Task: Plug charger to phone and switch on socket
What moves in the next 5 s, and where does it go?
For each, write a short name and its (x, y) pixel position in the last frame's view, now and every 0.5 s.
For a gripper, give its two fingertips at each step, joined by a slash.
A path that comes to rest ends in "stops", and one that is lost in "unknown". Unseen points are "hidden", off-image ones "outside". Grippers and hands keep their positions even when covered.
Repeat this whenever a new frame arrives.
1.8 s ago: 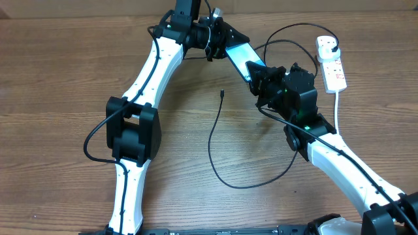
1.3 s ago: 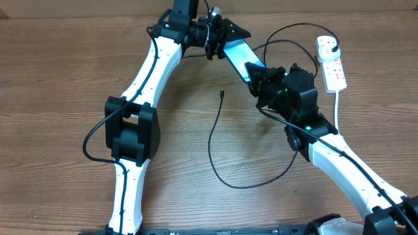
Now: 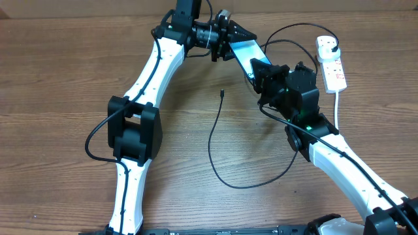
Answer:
blue-screen Galaxy smartphone: (250, 59) (255, 59) (260, 58) (264, 58) (263, 59) (262, 59) (262, 59) (262, 59) (259, 58) stops
robot's left gripper: (252, 49)/(255, 39) (253, 50)/(257, 40) (238, 47)/(243, 35) (251, 57)/(257, 44) (253, 58)/(260, 46) (261, 61)/(268, 52) (262, 58)/(265, 54) (262, 56)/(264, 53) stops
robot's right gripper: (253, 63)/(253, 63) (256, 62)/(256, 62) (269, 62)/(269, 62) (265, 65)/(265, 65) (266, 67)/(266, 67) (261, 66)/(261, 66) (260, 67)/(260, 67) (259, 68)/(259, 68) (255, 68)/(255, 68) stops

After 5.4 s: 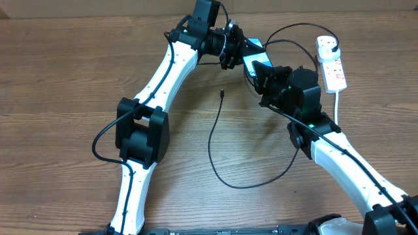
blue-screen Galaxy smartphone: (256, 57) (257, 57) (256, 57) (253, 54) (221, 39) (210, 37) (204, 49) (185, 57) (146, 59) (142, 60) (148, 60)
robot's left gripper: (259, 53)/(260, 52) (258, 54)/(260, 51) (256, 52)/(257, 50) (254, 47)/(254, 47) (223, 32)/(223, 32) (212, 29)/(212, 29) (209, 41)/(209, 41) (192, 53)/(192, 53) (141, 53)/(141, 53) (143, 53)/(143, 53) (156, 53)/(156, 52)
robot's right gripper: (252, 68)/(252, 68) (253, 69)/(253, 69) (251, 68)/(251, 68) (250, 65)/(250, 69) (246, 70)/(247, 85) (242, 86)/(254, 102) (244, 95)/(270, 107) (247, 99)/(273, 108) (241, 105)/(263, 111) (227, 89)/(246, 93) (228, 91)/(239, 94)

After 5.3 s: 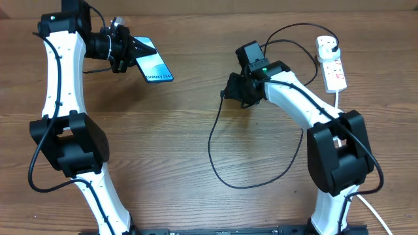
blue-screen Galaxy smartphone: (151, 60) (149, 61) (148, 62) (148, 62) (148, 62) (148, 62) (148, 62) (148, 62) (149, 60) (150, 47) (154, 39)
robot's left gripper: (154, 54)/(154, 54) (151, 56)/(151, 56) (150, 57)/(150, 57) (151, 57)/(151, 57) (151, 57)/(151, 57) (151, 57)/(151, 56) (151, 57)/(151, 57) (151, 57)/(151, 57) (150, 57)/(150, 57) (157, 42)/(157, 41) (159, 27)/(159, 27)
robot's right gripper: (226, 93)/(236, 96) (222, 95)/(231, 96) (222, 95)/(229, 95) (221, 96)/(225, 96) (224, 98)/(224, 98) (228, 98)/(228, 98) (227, 108)/(227, 108) (225, 111)/(226, 111) (225, 113)/(225, 113) (200, 97)/(200, 97) (194, 103)/(194, 103)

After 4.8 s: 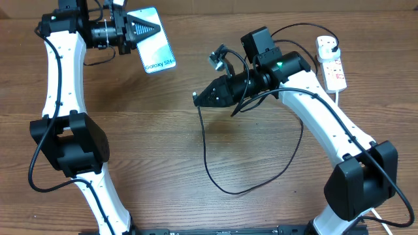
blue-screen Galaxy smartphone: (152, 40) (157, 38) (161, 39) (161, 39) (161, 39) (164, 39) (171, 41) (176, 42) stops
robot's left gripper: (159, 30)/(159, 29) (166, 27)/(166, 27) (169, 28)/(169, 28) (169, 28)/(169, 28) (169, 28)/(169, 28) (171, 28)/(171, 28) (173, 29)/(173, 28) (185, 31)/(185, 31) stops
robot's right gripper: (197, 104)/(197, 104) (191, 96)/(191, 96) (190, 95)/(190, 95) (190, 95)/(190, 95) (190, 95)/(190, 95) (190, 95)/(190, 95) (188, 93)/(188, 93) (187, 88)/(187, 88) stops

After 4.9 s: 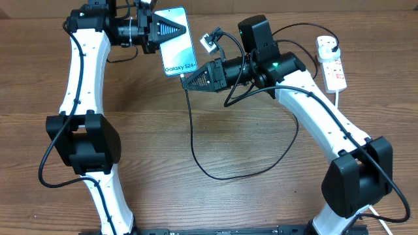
blue-screen Galaxy smartphone: (176, 41) (175, 41) (174, 41) (171, 40) (170, 40) (171, 38) (172, 34) (171, 31) (171, 25) (167, 22) (167, 21)
robot's left gripper: (185, 31)/(185, 31) (185, 31)/(185, 31) (183, 30)/(183, 30) (180, 29)/(180, 29) (180, 30)/(180, 30) (180, 29)/(180, 29) (182, 25)/(182, 25) (182, 18)/(182, 18) (181, 13)/(181, 13) stops
robot's right gripper: (185, 86)/(185, 86) (185, 85)/(185, 85) (184, 83)/(184, 83) (183, 80)/(183, 80) (183, 79)/(183, 79) (183, 76)/(183, 76) (182, 74)/(182, 74) (181, 69)/(181, 69) (180, 63)/(180, 63) (171, 61)/(171, 61) (171, 61)/(171, 61)

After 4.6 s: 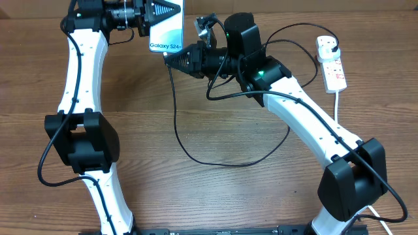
blue-screen Galaxy smartphone: (167, 21) (167, 21) (169, 20) (170, 20) (169, 18) (151, 18) (144, 18) stops
robot's left gripper: (180, 11)/(180, 11) (180, 11)/(180, 11) (180, 11)/(180, 11) (181, 12)/(181, 12) (176, 10)/(176, 10) (152, 7)/(152, 7) (153, 8)/(153, 8) stops
robot's right gripper: (169, 61)/(169, 61) (172, 61)/(172, 61) (184, 53)/(184, 53) (192, 52)/(192, 52) (203, 77)/(206, 78) (187, 98)/(192, 98) (173, 94)/(182, 93) (170, 93)/(180, 92) (166, 94)/(176, 93) (166, 94)/(173, 94) (171, 93)/(173, 93)

